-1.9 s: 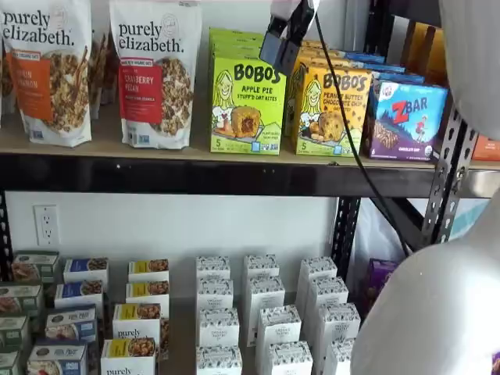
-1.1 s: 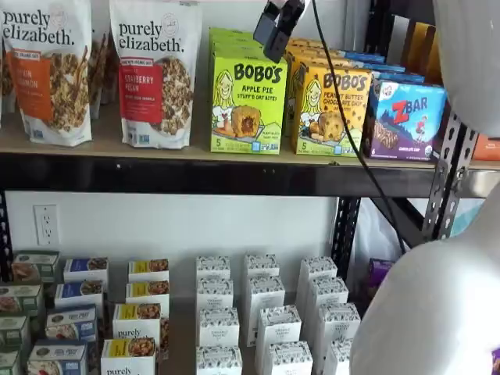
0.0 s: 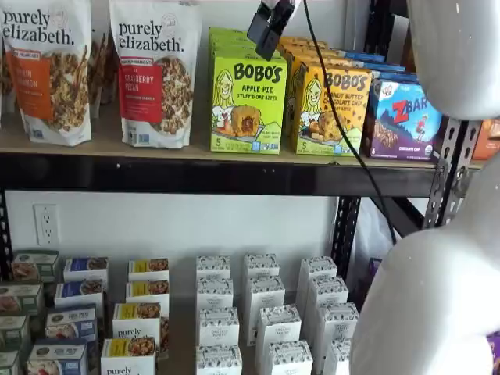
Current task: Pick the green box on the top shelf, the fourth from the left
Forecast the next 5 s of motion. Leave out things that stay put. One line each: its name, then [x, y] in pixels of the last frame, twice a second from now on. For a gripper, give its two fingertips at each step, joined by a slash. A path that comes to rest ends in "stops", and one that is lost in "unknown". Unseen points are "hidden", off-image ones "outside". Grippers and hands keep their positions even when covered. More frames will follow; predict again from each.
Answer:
white gripper with black fingers: [264, 57]/[253, 40] [265, 61]/[255, 44] [265, 65]/[255, 48] [262, 68]/[253, 51] [262, 69]/[252, 52] [263, 70]/[252, 52] [264, 73]/[254, 55] [265, 83]/[256, 63] [264, 91]/[257, 73] [263, 95]/[258, 81] [262, 95]/[259, 85]

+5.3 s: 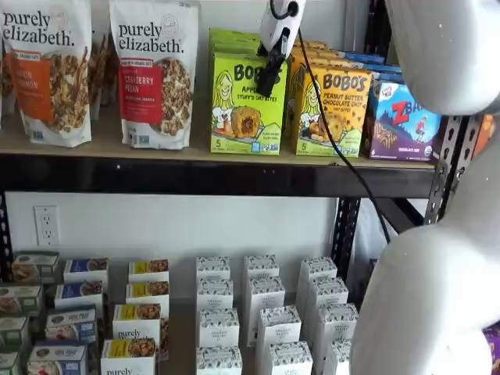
green Bobo's apple pie box: [248, 104] [248, 104] [247, 102] [247, 101] [250, 101] [254, 102] [264, 105] [277, 112] [290, 127] [302, 143] [311, 158]
white gripper with black fingers: [262, 95]/[259, 86] [262, 95]/[259, 86] [260, 94]/[258, 85] [261, 93]/[258, 83] [263, 92]/[261, 83] [267, 92]/[265, 83] [278, 94]/[275, 85] [290, 98]/[287, 89] [304, 113]/[300, 103] [317, 129]/[313, 119] [326, 144]/[322, 134]

